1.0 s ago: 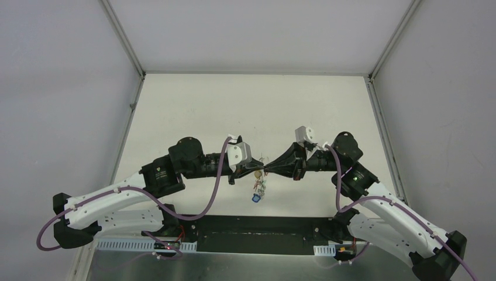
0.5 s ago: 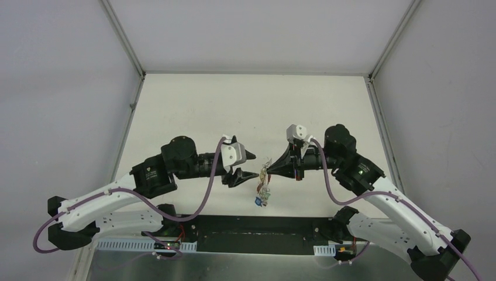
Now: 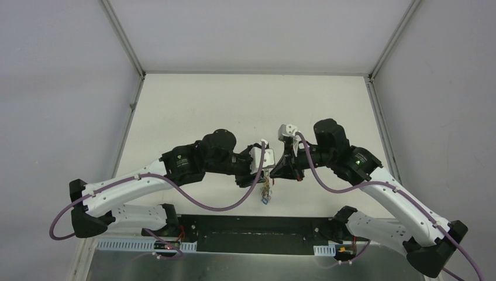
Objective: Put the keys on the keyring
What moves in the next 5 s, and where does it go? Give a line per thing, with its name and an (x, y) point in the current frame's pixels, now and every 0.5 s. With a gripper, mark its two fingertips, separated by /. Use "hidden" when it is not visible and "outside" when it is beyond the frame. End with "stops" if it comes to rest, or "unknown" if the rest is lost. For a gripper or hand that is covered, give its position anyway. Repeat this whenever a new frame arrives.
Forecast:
large metal keyring with tagged keys: (267, 183) (266, 184) (266, 185) (267, 180) (268, 177) (267, 178) (266, 171) (269, 162) (273, 154) (267, 161) (264, 162)
robot's left gripper: (267, 167)/(268, 179) (270, 174)/(270, 175) (270, 176)/(270, 176) (273, 169)/(273, 169) (275, 167)/(275, 167) (274, 167)/(274, 167) (268, 160)/(268, 160) (268, 150)/(268, 150) (276, 131)/(276, 131) (249, 162)/(256, 168) (229, 148)/(247, 157)
robot's right gripper: (270, 175)/(270, 174) (269, 175)/(269, 175) (270, 178)/(271, 169) (271, 173)/(271, 168) (271, 173)/(271, 173) (269, 176)/(269, 176) (271, 179)/(273, 166) (275, 175)/(285, 157) (274, 179)/(287, 163) (270, 178)/(284, 165) (280, 151)/(295, 149)

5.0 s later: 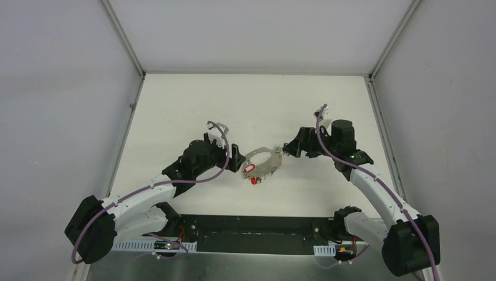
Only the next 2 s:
robot's left gripper: (228, 147)/(246, 156) (192, 133)/(211, 136) (184, 133)/(204, 138) (179, 130)/(199, 133) (179, 130)/(199, 133)
robot's right gripper: (283, 148)/(298, 147) (315, 144)/(334, 148) (322, 140)/(343, 143) (324, 135)/(345, 140) (324, 133)/(345, 136)

